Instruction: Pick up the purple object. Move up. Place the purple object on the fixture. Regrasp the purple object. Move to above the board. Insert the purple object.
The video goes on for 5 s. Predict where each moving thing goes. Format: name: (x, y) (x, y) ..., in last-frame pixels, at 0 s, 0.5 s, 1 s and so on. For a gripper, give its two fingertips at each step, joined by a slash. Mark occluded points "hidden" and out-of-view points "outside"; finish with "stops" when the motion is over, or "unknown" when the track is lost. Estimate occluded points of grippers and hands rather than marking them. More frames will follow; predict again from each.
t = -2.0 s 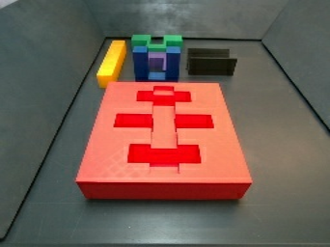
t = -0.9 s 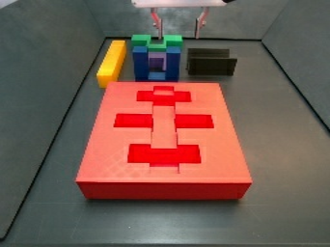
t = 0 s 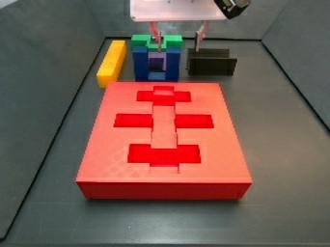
purple U-shaped block: (157, 64) (157, 64) (157, 64) (157, 64) (157, 64) (157, 64) (158, 64) (158, 64) (157, 62) (158, 62) (159, 46)
gripper: (195, 49)/(161, 50) (192, 53)/(159, 54) (189, 61)/(157, 61) (192, 64)/(159, 63) (189, 69)/(157, 68) (187, 72)/(155, 71) (180, 74)/(160, 74) (179, 74)/(165, 73) (178, 72)/(164, 72) (179, 71)/(165, 71) (180, 54)/(165, 54)

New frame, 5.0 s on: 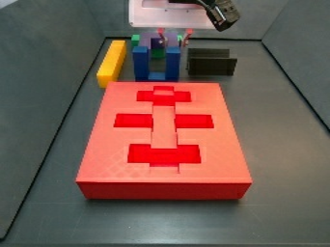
purple U-shaped block: (159, 46) (161, 44) (180, 24) (197, 13) (207, 14) (218, 14) (224, 18) (223, 28) (221, 38) (218, 46) (217, 51)
gripper: (180, 54)/(165, 54) (184, 51)/(169, 51) (203, 27)/(187, 27) (223, 11)/(206, 12) (238, 3)/(220, 4) (249, 3)/(231, 4) (252, 19)/(234, 20) (251, 21)/(234, 22) (247, 33)/(230, 34) (243, 43)/(227, 43) (241, 48)/(226, 49)

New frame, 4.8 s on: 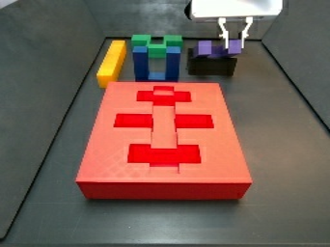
gripper: (241, 47)/(226, 48) (247, 48)/(219, 50) (251, 51)/(217, 52) (254, 54)/(220, 55) (265, 50)/(229, 51) (272, 42)/(234, 43) (267, 38)/(229, 37) (258, 39)/(223, 39) (258, 40)/(223, 40) (255, 43)/(221, 42) (251, 46)/(218, 47)

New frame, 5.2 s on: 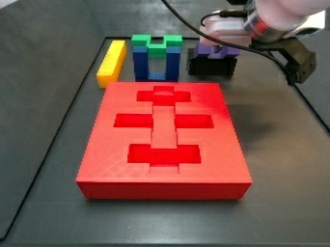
purple U-shaped block: (217, 51) (217, 51) (217, 51) (216, 51) (216, 50) (217, 49) (218, 48) (224, 28) hidden hidden hidden
gripper: (250, 48)/(217, 49) (248, 51)/(216, 51) (247, 49)/(215, 50) (242, 48)/(222, 49) (238, 48)/(224, 48) (238, 46)/(224, 47) (238, 47)/(224, 48) outside outside outside outside

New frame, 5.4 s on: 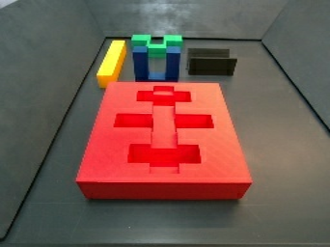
purple U-shaped block: hidden (157, 1) (158, 32) (162, 80) (164, 110) (162, 123) (162, 124) (165, 124) (166, 126) (167, 128) (172, 123)
gripper: outside outside (213, 7)/(175, 8) (215, 60)/(179, 61) (217, 103)/(183, 104) (204, 104)/(171, 106) (219, 105)/(188, 107) (214, 108)/(184, 109) (211, 113)/(180, 114) (209, 114)/(179, 115) (211, 110)/(181, 111)

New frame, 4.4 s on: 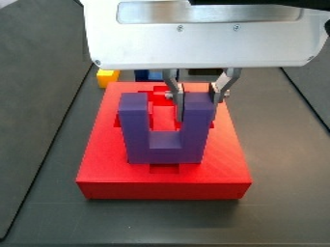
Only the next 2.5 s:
purple U-shaped block: (166, 128) (171, 124) (173, 124) (171, 126) (169, 125) (164, 126)
gripper: (209, 115)/(179, 115) (209, 112)/(179, 113) (215, 106)/(186, 107) (213, 110)/(183, 111) (211, 109)/(182, 110) (209, 112)/(179, 112)

